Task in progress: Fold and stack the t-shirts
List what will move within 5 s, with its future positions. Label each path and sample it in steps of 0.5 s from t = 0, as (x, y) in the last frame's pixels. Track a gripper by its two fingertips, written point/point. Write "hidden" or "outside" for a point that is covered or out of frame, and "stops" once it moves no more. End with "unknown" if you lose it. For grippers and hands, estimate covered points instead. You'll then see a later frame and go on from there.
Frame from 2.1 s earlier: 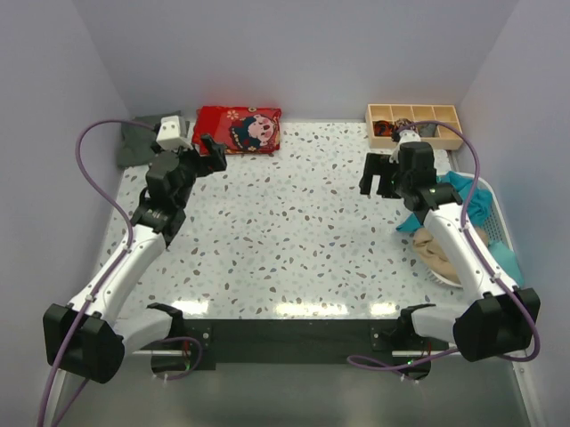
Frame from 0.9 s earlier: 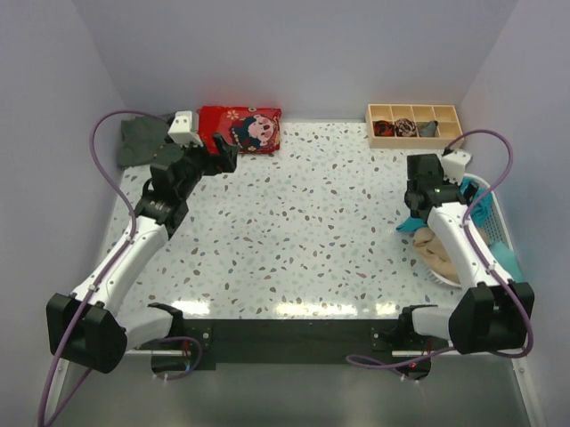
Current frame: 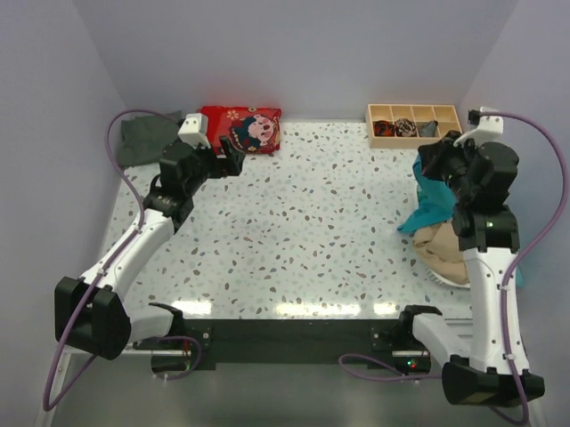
teal t-shirt: (436, 199) (382, 202) (352, 214) (327, 227) (303, 240) stops
tan t-shirt: (450, 251) (441, 251) (427, 256) (412, 261) (398, 267) stops
robot's left gripper: (214, 153)/(243, 153) (215, 154)/(244, 153) (210, 154)/(239, 153) (203, 156)/(233, 152) (205, 147)/(234, 146) (280, 204)/(301, 210) (291, 222)/(312, 229) stops
robot's right gripper: (422, 147)/(422, 147) (308, 156)/(308, 155) (291, 128)/(291, 128) (241, 134)/(241, 134) (308, 188)/(337, 182) (370, 238)/(400, 242) (373, 255)/(399, 258) (381, 244)/(396, 247) (372, 247)/(396, 250) (390, 241)/(390, 241) (400, 228)/(433, 238)

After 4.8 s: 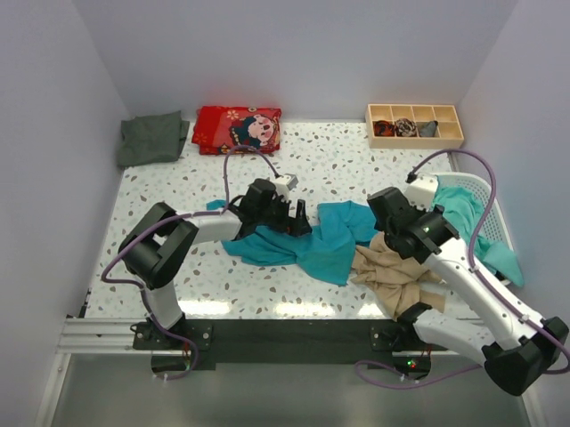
tan t-shirt: (398, 269) (398, 269) (398, 269) (401, 253) (421, 251) (442, 249) (443, 250) (443, 250) (447, 242) stops
robot's left gripper: (290, 222)/(311, 230) (290, 222)/(311, 230) (289, 221)/(310, 230) (293, 218)/(313, 228) (296, 214)/(317, 224) (297, 214)/(317, 223) (298, 215)/(318, 224) (297, 214)/(317, 223) (285, 211)/(307, 219) (269, 222)/(292, 229) (260, 238)/(283, 244)
robot's right gripper: (391, 219)/(422, 229) (403, 238)/(434, 245) (415, 245)/(419, 246) (425, 216)/(426, 216) (495, 189)/(495, 189) (530, 182)/(530, 182) (499, 193)/(511, 201) (444, 176)/(470, 191) (347, 216)/(368, 218) (334, 239)/(347, 239) (326, 228)/(326, 228)

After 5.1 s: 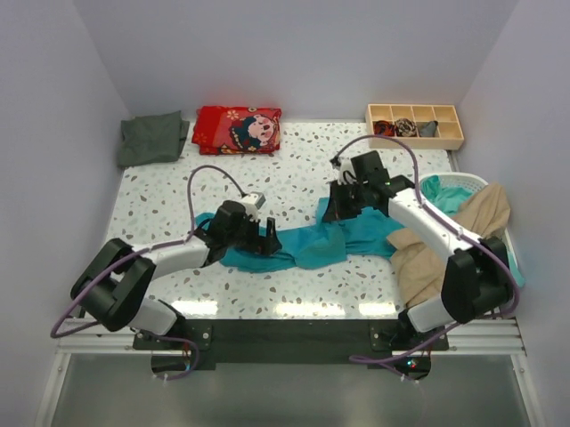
teal t-shirt: (307, 238) (305, 224) (307, 223) (306, 223) (306, 223) (305, 220) (279, 189) (256, 218) (258, 287) (273, 285) (275, 250)
robot's left gripper: (257, 239)/(280, 245) (217, 195)/(247, 196) (211, 229)/(240, 228) (184, 229)/(213, 220) (187, 228)/(205, 222) (206, 206)/(206, 206) (164, 152)/(164, 152) (127, 176)/(127, 176) (108, 204)/(108, 204) (175, 209)/(175, 209) (181, 185)/(181, 185)
robot's right gripper: (324, 219)/(324, 219) (321, 167)/(321, 167) (311, 160)/(311, 160) (313, 157)/(313, 157) (317, 157)/(317, 157) (320, 158)/(320, 158) (353, 147)/(353, 147) (371, 196)/(371, 196) (377, 221)/(377, 221) (331, 205)/(331, 205) (334, 176)/(334, 176)

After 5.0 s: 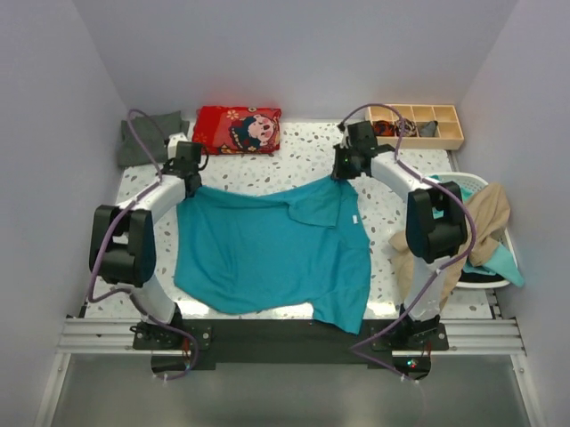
teal t-shirt: (275, 250) (278, 220) (280, 226) (280, 228) stops
robot's left gripper: (181, 185)/(181, 185) (181, 172)/(181, 172) (189, 185)/(191, 185) (184, 187)/(190, 185) (173, 202)/(190, 195) (191, 202)/(208, 196) (193, 204)/(214, 194) (202, 198)/(202, 198) (195, 217)/(206, 211) (189, 208)/(202, 200) (197, 202)/(210, 194)
robot's right gripper: (334, 176)/(334, 176) (339, 165)/(339, 165) (343, 167)/(343, 167) (339, 173)/(342, 173) (347, 178)/(353, 178) (334, 192)/(340, 193) (321, 187)/(327, 188) (320, 191)/(326, 192) (324, 201)/(329, 202) (326, 201)/(331, 202) (328, 197)/(334, 197)

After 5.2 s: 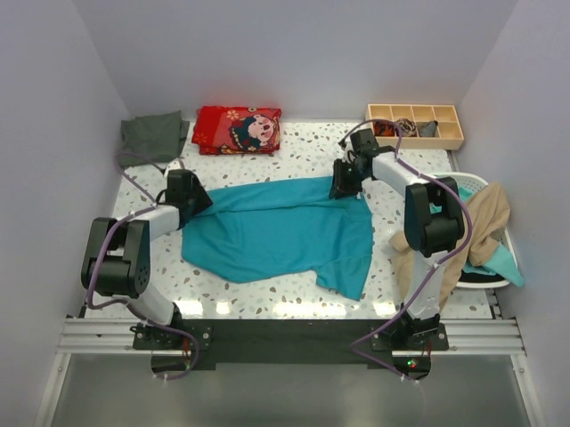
robot's left gripper: (195, 206)/(208, 199) (194, 185)/(208, 180) (188, 185)/(209, 177) (178, 213)/(204, 200) (179, 250)/(204, 234) (183, 249)/(207, 233) (199, 234)/(205, 230) (206, 196)/(221, 192) (201, 215)/(228, 208) (189, 241)/(215, 229) (187, 256)/(213, 242)
robot's right gripper: (331, 196)/(336, 197) (345, 197)/(351, 198) (343, 196)/(354, 197) (333, 216)/(348, 216) (327, 270)/(341, 268) (319, 267)/(334, 265) (314, 267)/(326, 264) (307, 263)/(319, 260) (306, 262)/(318, 260) (305, 262)/(316, 260) (324, 266)/(340, 263)

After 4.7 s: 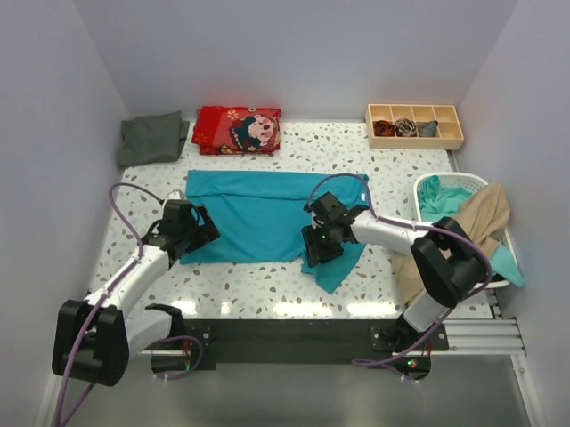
teal t-shirt: (277, 221) (279, 221) (280, 221) (280, 221) (280, 221) (279, 219) (278, 216) (277, 212) (276, 208) stops
robot's left gripper: (190, 246)/(216, 232) (187, 258)/(213, 244) (193, 262)/(214, 251) (205, 257)/(206, 256) (208, 260)/(208, 260) (205, 245)/(205, 245) (200, 241)/(200, 241) (200, 229)/(200, 229) (199, 220)/(199, 220) (200, 210)/(200, 210) (182, 202)/(210, 193)
robot's right gripper: (309, 265)/(321, 261) (329, 274)/(344, 271) (336, 289)/(351, 288) (341, 288)/(341, 288) (346, 282)/(346, 282) (351, 268)/(351, 268) (359, 246)/(359, 246) (362, 230)/(362, 230) (358, 217)/(358, 217) (355, 208)/(355, 208) (347, 193)/(365, 192)

